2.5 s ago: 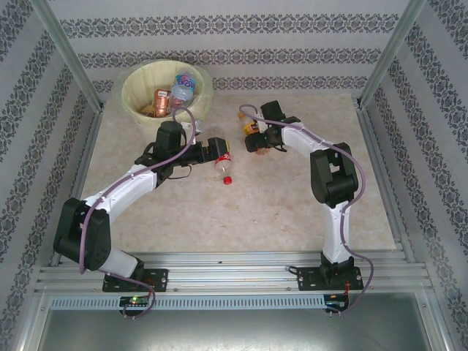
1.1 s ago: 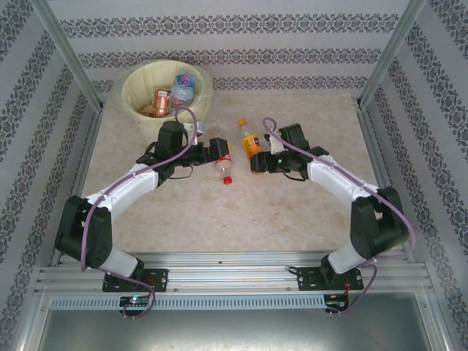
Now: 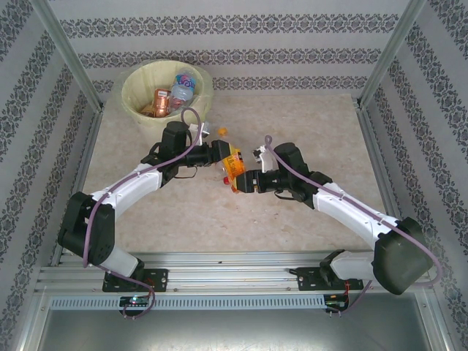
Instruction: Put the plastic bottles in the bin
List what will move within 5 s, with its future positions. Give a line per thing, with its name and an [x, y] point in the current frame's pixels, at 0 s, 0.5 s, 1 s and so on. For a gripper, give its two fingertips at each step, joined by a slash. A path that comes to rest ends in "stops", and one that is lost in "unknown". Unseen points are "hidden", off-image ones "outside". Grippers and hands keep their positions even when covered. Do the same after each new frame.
orange drink bottle: [232, 162] [232, 159] [230, 157] [212, 137] [184, 104] [162, 80] hidden hidden [151, 74] [157, 78] [159, 79]
robot's left gripper: [226, 155]/[234, 151] [227, 154]/[234, 151] [225, 148]/[232, 146] [211, 132]/[220, 133] [166, 93]/[183, 95] [146, 62]/[165, 67] [147, 58]/[163, 65] [142, 59]/[158, 66] [146, 63]/[163, 72] [143, 61]/[168, 73] [141, 68]/[175, 75]
robot's right gripper: [234, 183]/[244, 182] [229, 185]/[244, 183] [248, 183]/[266, 178] [271, 184]/[291, 177] [285, 193]/[305, 184] [292, 190]/[309, 179] [293, 189]/[311, 178] [290, 188]/[308, 177] stops

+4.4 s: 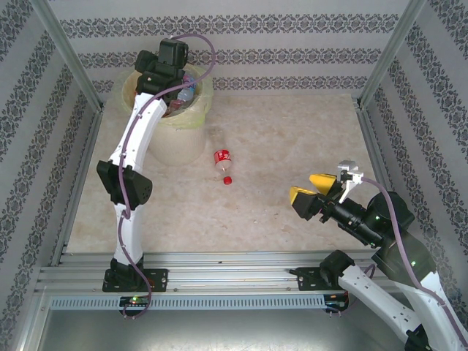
clear bottle with red label: [222, 154] [222, 154] [222, 154] [222, 154] [222, 154] [222, 154] [222, 154] [222, 154] [224, 154] [231, 158] [244, 164]
robot's left gripper: [143, 61]/[167, 73] [138, 60]/[171, 67] [171, 115]/[199, 121] [199, 148]/[219, 152] [195, 148]/[216, 148] [192, 150]/[214, 150] [194, 152]/[216, 151] [196, 153]/[217, 152] [199, 154]/[220, 154] [211, 151]/[228, 152] [211, 162]/[227, 161]
robot's right gripper: [291, 188]/[309, 177] [289, 187]/[308, 177] [280, 183]/[300, 177] [268, 182]/[288, 183] [244, 181]/[261, 182] [227, 177]/[241, 179] [221, 179]/[234, 180] [221, 180]/[232, 181] [222, 178]/[229, 179] [233, 183]/[240, 184] [248, 193]/[254, 194]

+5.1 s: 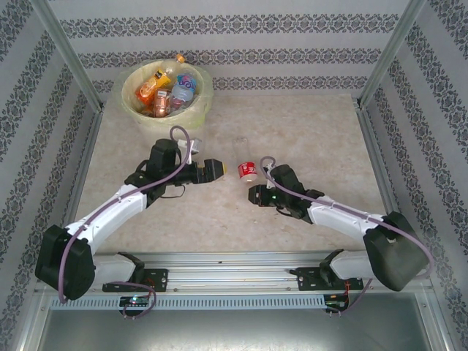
clear bottle with red label: [246, 165] [246, 160] [240, 163] [238, 165] [237, 166] [236, 168] [237, 169] [237, 169] [237, 168] [236, 166] [224, 152]
robot's left gripper: [210, 171]/[226, 169] [214, 176]/[227, 172] [228, 169]/[236, 164] [230, 164]/[236, 160] [230, 161]/[237, 156] [230, 156]/[237, 152] [231, 157]/[236, 154] [229, 158]/[237, 155] [232, 158]/[238, 156] [232, 156]/[237, 154] [222, 139]/[230, 139]
robot's right gripper: [249, 194]/[256, 194] [251, 191]/[257, 191] [248, 197]/[253, 196] [246, 201]/[250, 200] [245, 202]/[250, 201] [246, 203]/[251, 202] [246, 205]/[250, 203] [246, 205]/[251, 203] [246, 205]/[250, 203] [243, 207]/[256, 200] [258, 195]/[273, 181]

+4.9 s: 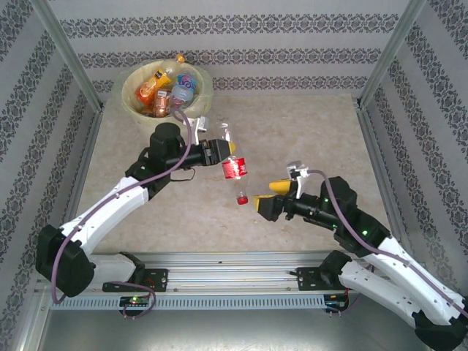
clear bottle with red label: [233, 161] [190, 117] [148, 74] [138, 71] [139, 80] [140, 89] [135, 94] [137, 92] [143, 89] stops
robot's left gripper: [227, 147]/[234, 147] [168, 90]/[181, 89] [124, 57]/[140, 55] [126, 71]/[139, 65] [132, 82]/[144, 73] [128, 88]/[147, 75] [110, 79]/[125, 70] [122, 84]/[133, 78] [131, 81]/[141, 77] [129, 80]/[140, 74] [117, 98]/[145, 91]
robot's right gripper: [254, 198]/[269, 187] [269, 190]/[284, 173] [272, 192]/[288, 176] [271, 192]/[288, 177] [269, 193]/[287, 178] [269, 192]/[287, 177] [268, 192]/[286, 178] [268, 192]/[286, 178] [265, 191]/[284, 177] [265, 190]/[284, 177] [275, 185]/[297, 174]

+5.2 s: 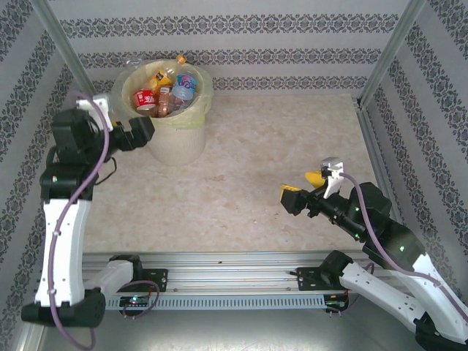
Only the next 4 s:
robot's left gripper: [122, 123]/[150, 120] [138, 156]/[161, 153] [143, 177]/[165, 169] [134, 174]/[159, 171] [138, 166]/[163, 166] [139, 162]/[164, 162] stops
robot's right gripper: [281, 186]/[304, 175] [286, 185]/[312, 177] [288, 189]/[315, 183] [282, 188]/[310, 184] [287, 185]/[315, 184] [305, 172]/[333, 177] [310, 164]/[337, 167] [305, 159]/[331, 161] [304, 164]/[329, 165]

